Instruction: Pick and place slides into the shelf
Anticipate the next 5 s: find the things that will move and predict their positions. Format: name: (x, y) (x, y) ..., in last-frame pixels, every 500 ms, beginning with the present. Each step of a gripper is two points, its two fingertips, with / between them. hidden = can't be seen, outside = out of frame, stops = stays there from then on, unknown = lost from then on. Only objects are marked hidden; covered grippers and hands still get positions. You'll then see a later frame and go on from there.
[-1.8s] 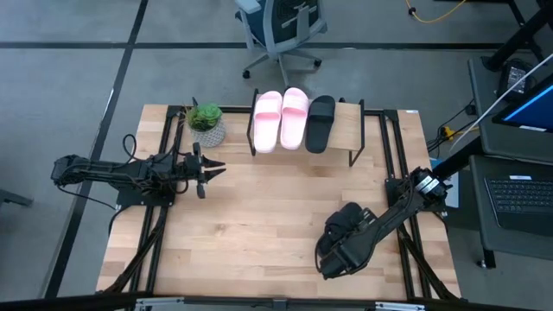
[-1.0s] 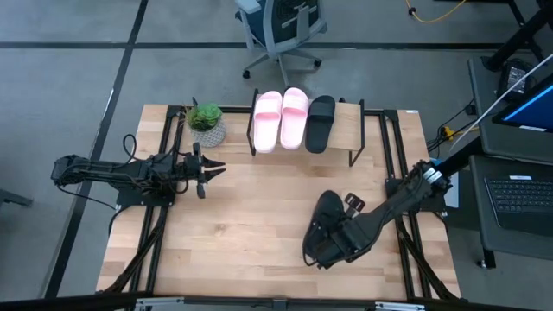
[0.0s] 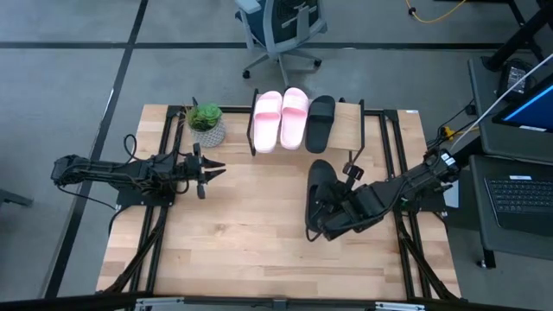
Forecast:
black slide sandal: (321, 196) (329, 176) (341, 168) (346, 152) (350, 137) (349, 129) (347, 126) stops
robot's right gripper: (327, 189)/(327, 189) (337, 168)/(337, 168) (349, 160)/(349, 160) (352, 140)/(352, 140) (355, 130)/(355, 130) (354, 121)/(354, 121) (353, 117)/(353, 117) stops

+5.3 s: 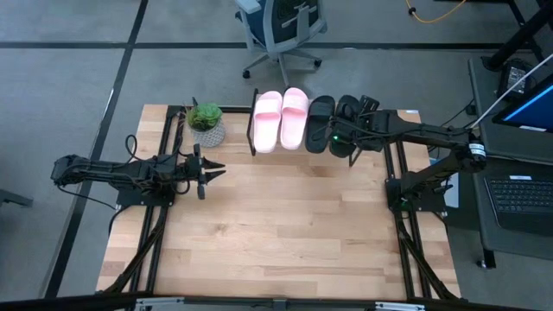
robot's right gripper: (349, 118)/(349, 118) (349, 121)/(349, 121) (348, 116)/(348, 116) (349, 116)/(349, 116) (350, 115)/(350, 115) (352, 119)/(352, 119) (350, 119)/(351, 117) (346, 124)/(351, 116) (341, 126)/(347, 117) (332, 136)/(332, 135) (312, 178)/(313, 176)

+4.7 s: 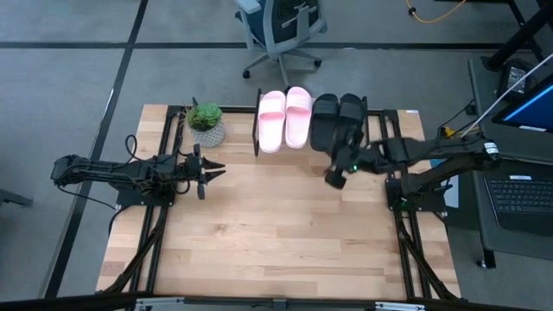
robot's left gripper: (226, 167)/(226, 171) (224, 179)/(223, 184) (215, 172)/(214, 177) stops
robot's right gripper: (325, 152)/(325, 152) (308, 189)/(309, 187) (308, 195)/(309, 194) (319, 200)/(319, 199) (338, 195)/(338, 194) (341, 200)/(341, 199) (340, 201)/(339, 199) (341, 197)/(341, 195) (347, 188)/(347, 186) (348, 184)/(348, 182) (348, 181)/(347, 179)

